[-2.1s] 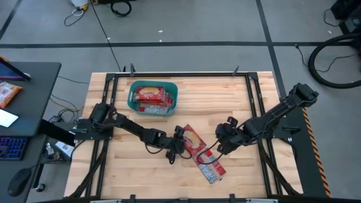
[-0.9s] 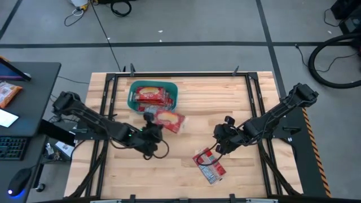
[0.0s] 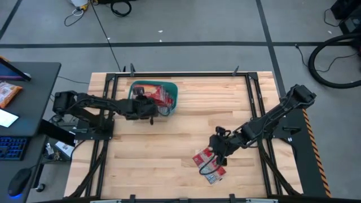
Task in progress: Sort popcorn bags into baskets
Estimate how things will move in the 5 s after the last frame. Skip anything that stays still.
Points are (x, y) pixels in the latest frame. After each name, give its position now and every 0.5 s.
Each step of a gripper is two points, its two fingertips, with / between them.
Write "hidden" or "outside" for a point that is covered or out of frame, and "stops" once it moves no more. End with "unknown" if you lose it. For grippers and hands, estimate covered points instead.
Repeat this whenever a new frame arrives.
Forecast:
red and white popcorn bag: (209, 166) (209, 166) (190, 156) (184, 146) (184, 145) (184, 145) (184, 144) (176, 147) (167, 150) (162, 151) (162, 150)
robot's left gripper: (146, 97)/(146, 98) (150, 95)/(152, 101) (158, 124)/(157, 131) (164, 136)/(164, 143) (174, 143)/(173, 150) (184, 148)/(182, 155) (180, 147)/(178, 151) (174, 144)/(174, 144) (170, 135)/(170, 135) (166, 145)/(165, 150) (154, 147)/(153, 154)
robot's right gripper: (209, 151)/(209, 147) (216, 167)/(215, 163) (195, 157)/(195, 153) (181, 134)/(182, 130) (199, 126)/(200, 122) (203, 125)/(205, 121) (202, 127)/(204, 123) (202, 128)/(203, 124) (202, 128)/(204, 124) (202, 130)/(203, 126) (192, 143)/(192, 139)

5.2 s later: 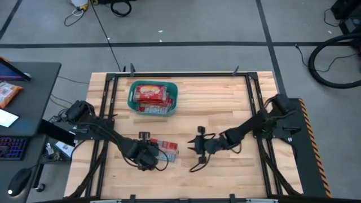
red and white popcorn bag: (162, 150) (162, 150) (162, 151) (163, 144) (162, 131) (151, 105) (148, 93) stops
robot's left gripper: (150, 147)/(150, 153) (148, 146)/(148, 152) (150, 146)/(150, 152) (144, 142)/(144, 148) (141, 140)/(142, 146) (142, 135)/(142, 139) (142, 137)/(141, 140) (140, 136)/(140, 138) (134, 128)/(133, 131) (134, 126)/(134, 128) (134, 125)/(134, 127)
robot's right gripper: (188, 147)/(188, 143) (182, 152)/(180, 146) (175, 153)/(172, 148) (174, 148)/(174, 148) (173, 133)/(173, 133) (162, 103)/(162, 103) (156, 92)/(155, 92) (166, 86)/(165, 82) (175, 93)/(175, 89) (183, 103)/(183, 98) (190, 112)/(191, 107)

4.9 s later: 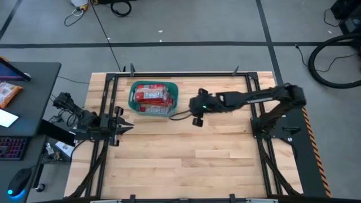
robot's right gripper: (188, 110)/(189, 106) (197, 115)/(199, 111) (206, 113)/(207, 110) (212, 116)/(212, 113) (214, 113)/(215, 110) stops

